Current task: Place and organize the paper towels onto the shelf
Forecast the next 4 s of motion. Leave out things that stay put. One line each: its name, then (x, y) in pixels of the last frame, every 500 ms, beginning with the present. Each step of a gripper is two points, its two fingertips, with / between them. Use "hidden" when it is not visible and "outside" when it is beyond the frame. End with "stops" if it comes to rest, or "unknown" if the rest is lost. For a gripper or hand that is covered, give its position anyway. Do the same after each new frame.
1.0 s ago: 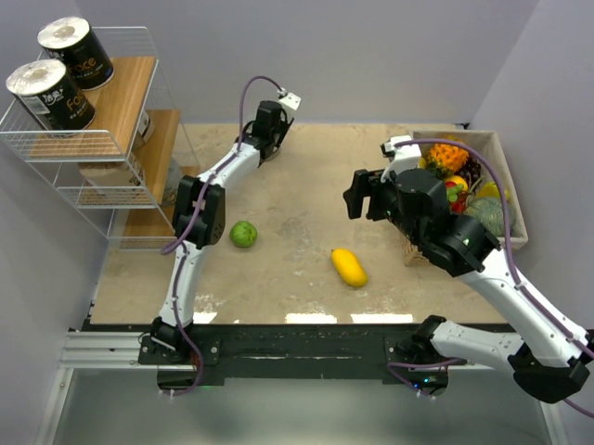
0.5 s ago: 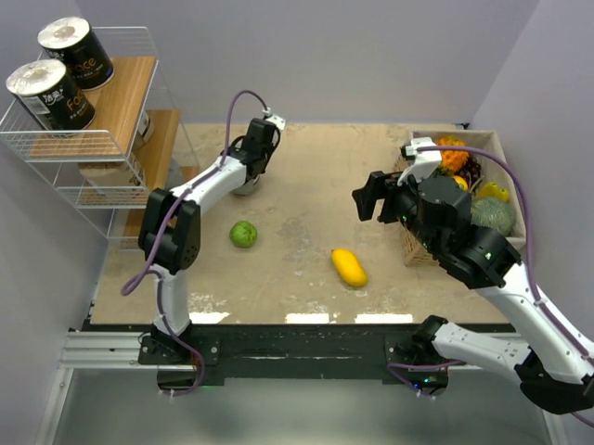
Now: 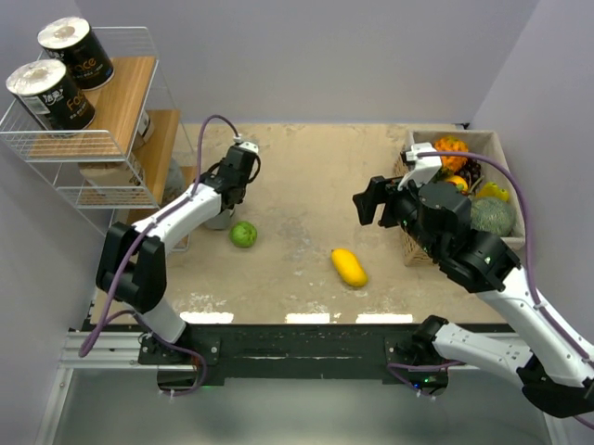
grey wrapped paper towel roll: (218, 214) (188, 226) (177, 222) (176, 222) (168, 216) (158, 217) stops
robot's left gripper: (221, 189)/(230, 192) (184, 202)/(194, 203) (168, 199)/(190, 202) (183, 190)/(201, 192) (193, 208)/(199, 209) (178, 217)/(184, 219) (177, 217)/(185, 219) (223, 182)/(244, 190) (235, 171)/(266, 190)
robot's right gripper: (355, 195)/(386, 189) (358, 198)/(388, 191) (359, 200)/(389, 193) (358, 201)/(389, 194) (358, 201)/(388, 194) (357, 202)/(387, 194) (354, 204)/(384, 196) (339, 208)/(374, 200) (336, 197)/(370, 195)

